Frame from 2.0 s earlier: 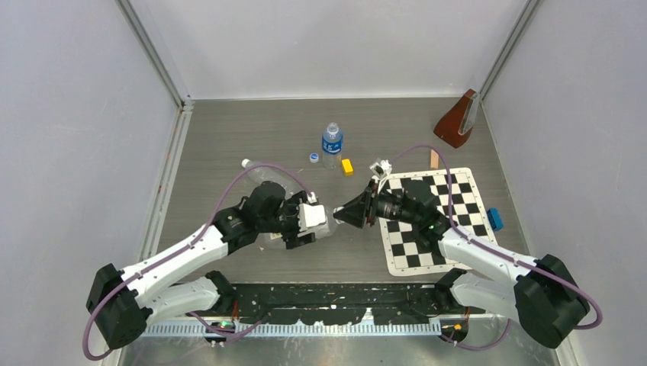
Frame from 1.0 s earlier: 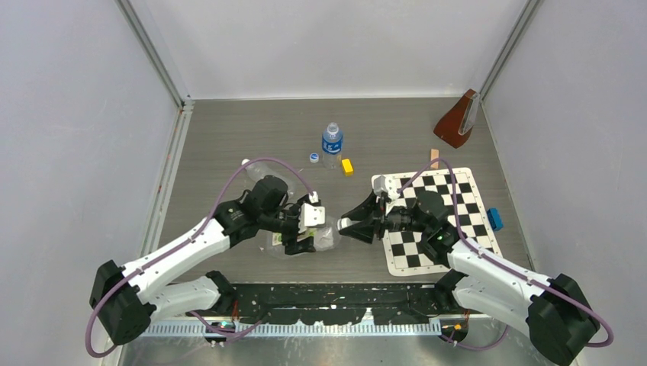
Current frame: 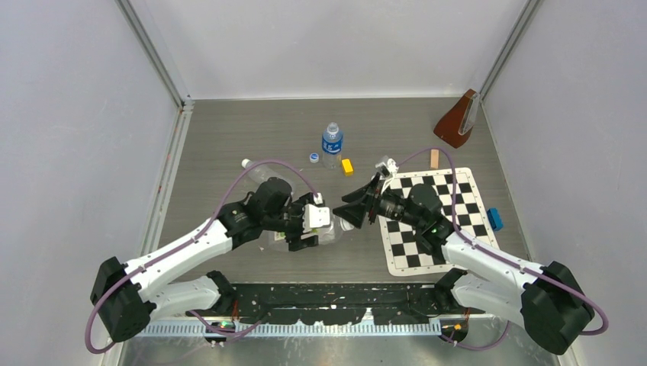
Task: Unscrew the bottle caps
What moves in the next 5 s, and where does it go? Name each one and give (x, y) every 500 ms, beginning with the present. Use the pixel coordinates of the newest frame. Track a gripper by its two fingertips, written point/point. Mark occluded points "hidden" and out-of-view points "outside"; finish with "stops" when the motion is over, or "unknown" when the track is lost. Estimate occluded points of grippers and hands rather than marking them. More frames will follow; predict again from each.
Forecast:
large clear bottle: (306, 232) (300, 217) (297, 210) (297, 209) (297, 210) (301, 220) (306, 230) (308, 232) (305, 219) (303, 207) (300, 202)
wide white cap: (346, 223) (338, 205) (335, 200) (334, 199) (335, 200) (340, 211) (346, 222) (352, 220) (359, 191) (366, 163) (371, 171)
robot's left gripper: (317, 216)/(318, 242) (305, 203)/(311, 228) (300, 197)/(308, 222) (300, 197)/(308, 221) (300, 195)/(308, 220) (309, 205)/(315, 231) (320, 218)/(319, 246) (321, 226)/(318, 253) (320, 231)/(315, 258) (298, 194)/(308, 220) (295, 189)/(307, 214)
robot's right gripper: (334, 209)/(343, 197) (338, 185)/(351, 185) (330, 194)/(344, 201) (329, 189)/(339, 196) (328, 191)/(335, 196) (337, 204)/(342, 200) (347, 226)/(348, 211) (349, 235)/(349, 219) (350, 231)/(351, 214) (363, 163)/(375, 161) (370, 170)/(382, 173)

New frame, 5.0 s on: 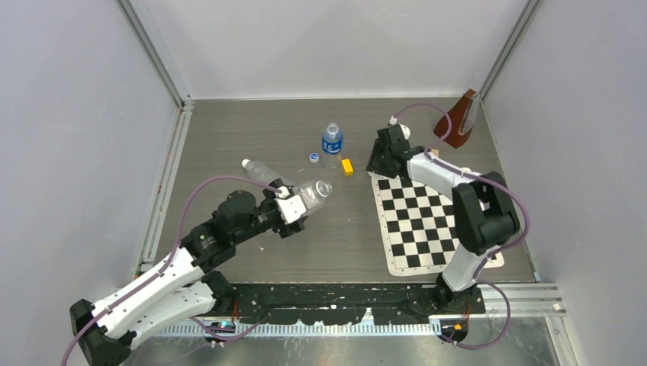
large clear bottle: (299, 201) (298, 201) (299, 202) (299, 203) (300, 202) (303, 200) (303, 200) (303, 200) (309, 201) (329, 191) (357, 169)
wide white cap: (371, 172) (361, 162) (359, 162) (357, 163) (356, 163) hidden hidden hidden hidden hidden hidden
robot's left gripper: (294, 189)/(307, 214) (293, 189)/(306, 214) (294, 190)/(306, 215) (294, 190)/(307, 215) (296, 191)/(309, 215) (298, 190)/(312, 214) (299, 190)/(312, 213) (297, 189)/(311, 213) (297, 187)/(314, 216) (284, 179)/(306, 206) (279, 178)/(304, 202)
robot's right gripper: (369, 169)/(380, 172) (357, 159)/(367, 163) (352, 158)/(364, 163) (353, 162)/(369, 168) (357, 148)/(373, 155) (325, 180)/(339, 175) (321, 188)/(332, 184) (318, 187)/(327, 184) (324, 188)/(334, 186) (341, 186)/(352, 182) (377, 161)/(393, 157)

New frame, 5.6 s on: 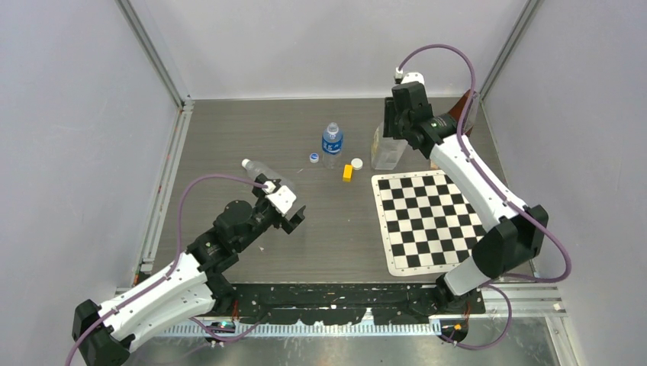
large clear bottle: (388, 145) (382, 141) (378, 139) stops
slim clear bottle with white cap: (269, 179) (269, 179) (269, 179) (269, 179) (269, 179) (269, 179) (269, 179) (269, 179) (263, 185) (258, 191) (273, 179)
robot's left gripper: (281, 180)/(305, 205) (280, 180)/(305, 205) (280, 180)/(305, 204) (280, 180)/(305, 204) (275, 179)/(301, 201) (250, 179)/(281, 180) (250, 187)/(273, 172) (255, 192)/(273, 172) (266, 188)/(276, 177) (256, 202)/(267, 192) (268, 190)/(281, 187)
robot's right gripper: (389, 128)/(403, 128) (380, 123)/(393, 123) (377, 121)/(390, 120) (374, 121)/(391, 119) (370, 119)/(395, 117) (378, 141)/(403, 144) (371, 165)/(393, 168) (369, 171)/(390, 175) (368, 175)/(389, 179) (366, 179)/(386, 183) (354, 180)/(372, 184)

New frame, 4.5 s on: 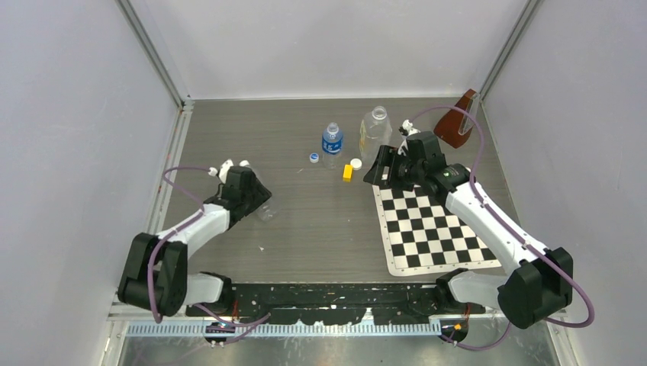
slim clear bottle with white cap: (258, 192) (272, 179) (309, 179) (315, 194) (317, 197) (316, 200) (311, 204) (307, 208) (303, 209) (300, 205) (299, 205)
robot's left gripper: (256, 202)/(267, 192) (268, 190)/(280, 187) (299, 187)/(310, 195) (306, 198)/(314, 211) (307, 198)/(315, 212) (300, 186)/(321, 206) (307, 197)/(323, 217) (313, 206)/(316, 211) (302, 205)/(306, 216) (298, 201)/(302, 213) (297, 202)/(302, 214)
robot's right gripper: (366, 179)/(386, 183) (354, 180)/(372, 184) (344, 171)/(358, 176) (342, 169)/(350, 173) (340, 173)/(344, 176) (339, 178)/(344, 180) (334, 178)/(339, 180) (332, 179)/(337, 181) (335, 181)/(342, 185) (335, 189)/(341, 192) (332, 192)/(336, 195)

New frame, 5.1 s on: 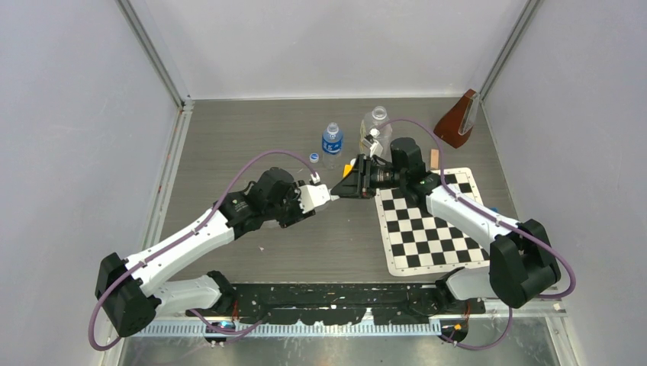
slim clear bottle with white cap: (299, 205) (300, 212) (301, 219) (300, 220) (299, 215) (298, 208) (298, 209) (299, 211) stops
robot's left gripper: (297, 202)/(302, 214) (300, 206)/(305, 218) (302, 218)/(305, 230) (303, 220)/(306, 233) (298, 207)/(302, 220) (297, 203)/(301, 216) (296, 203)/(300, 216) (296, 203)/(300, 216) (302, 208)/(306, 221) (308, 220)/(310, 233) (309, 229)/(310, 242)
robot's right gripper: (332, 192)/(336, 195) (334, 198)/(338, 197) (337, 214)/(338, 206) (339, 216)/(340, 206) (336, 191)/(344, 187) (327, 193)/(334, 196) (329, 192)/(334, 195) (331, 195)/(334, 197) (336, 203)/(338, 199) (341, 219)/(342, 208) (345, 225)/(344, 214)

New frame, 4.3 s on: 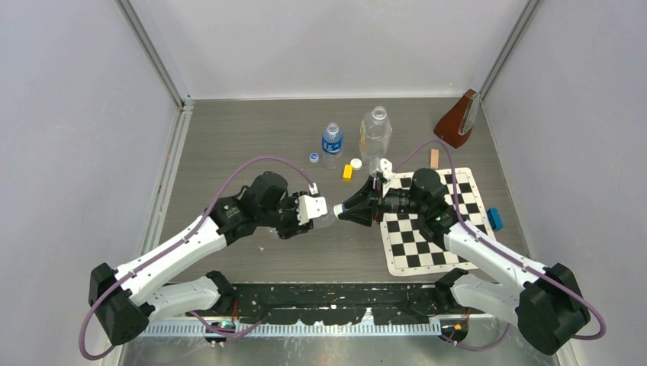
robot's left gripper: (306, 216)/(308, 230) (309, 229)/(310, 243) (305, 210)/(308, 224) (301, 205)/(304, 219) (300, 206)/(303, 219) (299, 206)/(303, 219) (300, 206)/(303, 219) (300, 208)/(304, 221) (310, 219)/(311, 233) (306, 217)/(308, 231) (303, 213)/(305, 227)
robot's right gripper: (339, 214)/(340, 205) (345, 226)/(344, 215) (343, 208)/(351, 196) (332, 188)/(341, 190) (331, 193)/(339, 197) (333, 196)/(339, 200) (332, 199)/(337, 202) (332, 201)/(336, 203) (339, 209)/(341, 204) (344, 207)/(349, 197) (335, 204)/(341, 205)

